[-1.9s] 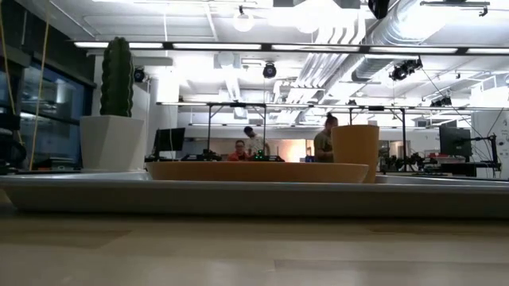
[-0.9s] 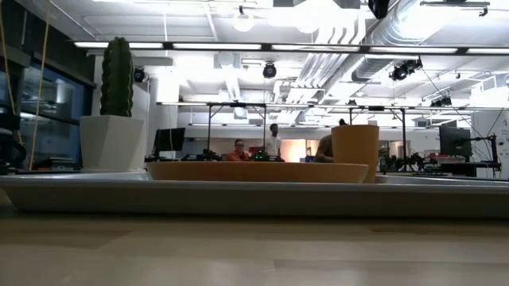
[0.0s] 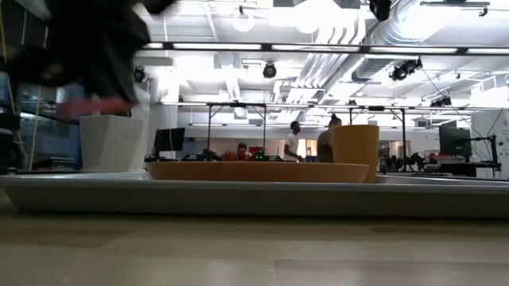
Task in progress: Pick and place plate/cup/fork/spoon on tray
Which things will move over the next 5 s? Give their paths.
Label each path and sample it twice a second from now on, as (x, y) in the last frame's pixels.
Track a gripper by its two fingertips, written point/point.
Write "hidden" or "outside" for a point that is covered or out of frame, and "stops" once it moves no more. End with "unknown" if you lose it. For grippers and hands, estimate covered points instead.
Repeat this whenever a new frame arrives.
red-handled fork: (110, 105) (124, 154) (148, 170) (154, 171) hidden hidden (146, 186) stops
orange plate: (257, 174) (257, 174) (266, 174) (273, 175) stops
robot's left gripper: (127, 83)/(129, 81) (135, 137)/(138, 137) (155, 157)/(158, 156) (155, 162)/(160, 161) (149, 170)/(154, 169) (142, 172)/(158, 168) (130, 169)/(149, 165) (134, 138)/(153, 133) (121, 152)/(122, 152) (81, 162)/(81, 162) (82, 168)/(82, 168)
robot's right gripper: outside outside/(332, 2) stops

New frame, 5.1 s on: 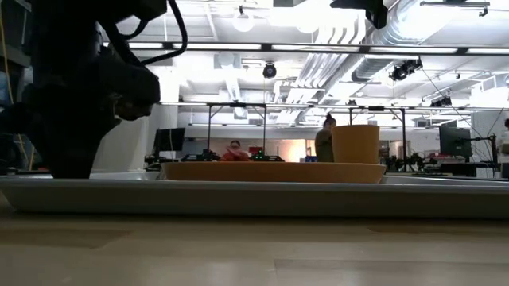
orange-handled spoon: hidden hidden hidden hidden hidden hidden hidden hidden (113, 133) (128, 101) (83, 98)
robot's left gripper: (78, 175)/(78, 175) (95, 172)/(95, 172) (101, 168)/(101, 168) (145, 75)/(145, 75) (123, 97)/(130, 94) (81, 147)/(106, 143) (81, 171)/(107, 169) (86, 170)/(89, 170) (106, 140)/(108, 139) (151, 79)/(153, 78) (92, 81)/(95, 80)

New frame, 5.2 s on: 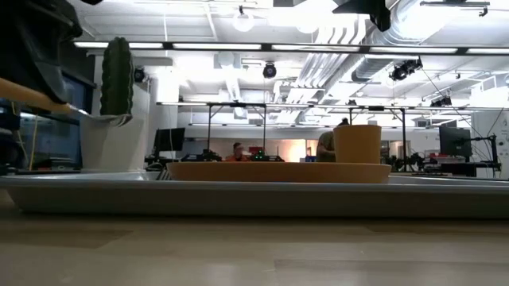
orange-handled spoon: (52, 103) (52, 101) (95, 91) (101, 120) (107, 149) (112, 173) (117, 177) (122, 181) (125, 185) stops
robot's left gripper: (62, 84)/(65, 82) (60, 82)/(63, 80) (119, 80)/(122, 79) (104, 118)/(107, 117) (115, 146)/(117, 145) (125, 154)/(127, 153) (124, 156)/(127, 155) (125, 170)/(128, 170) (118, 173)/(133, 169) (115, 165)/(142, 157) (147, 100)/(171, 84)

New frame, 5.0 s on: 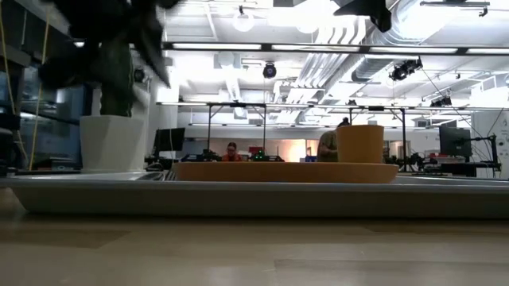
red-handled fork: (155, 186) (155, 186) (155, 186) (155, 186) (155, 186) (155, 186) (155, 186) (148, 186) (139, 186) stops
orange-handled spoon: (124, 185) (124, 185) (124, 185) (124, 185) (124, 185) (124, 185) (124, 185) (118, 185) (111, 185) stops
orange plate: (285, 175) (285, 175) (285, 175) (285, 175) (285, 175) (285, 175) (285, 175) (279, 175) (271, 175) stops
grey metal tray: (270, 196) (270, 196) (270, 196) (270, 196) (270, 196) (270, 196) (270, 196) (263, 197) (254, 198) stops
robot's left gripper: (147, 100)/(171, 84) outside outside outside outside outside outside stops
robot's right gripper: (331, 0)/(334, 14) outside outside outside outside/(330, 6) (435, 85)/(435, 86) (467, 177)/(467, 177) (477, 200)/(477, 200) (471, 185)/(471, 185) (479, 124)/(479, 124) outside

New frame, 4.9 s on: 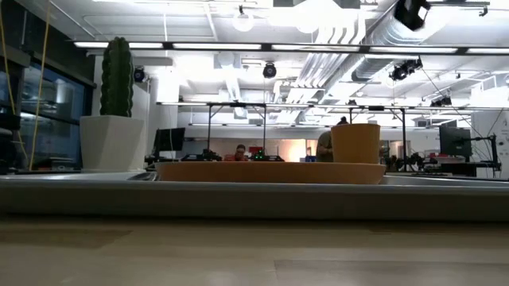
robot's left gripper: outside outside outside outside outside outside outside outside outside outside (117, 4)/(117, 4)

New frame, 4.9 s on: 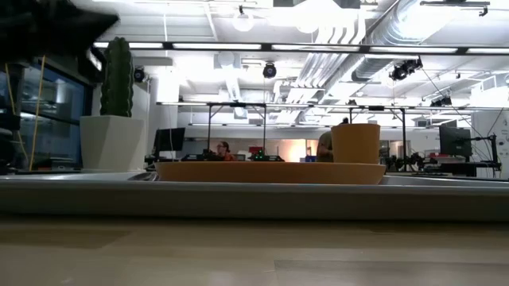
robot's left gripper: outside (118, 10)/(118, 10) (118, 35)/(117, 35) (117, 30)/(117, 30) stops
robot's right gripper: outside outside outside outside outside outside outside outside outside (414, 15)/(414, 15) (406, 37)/(406, 37)

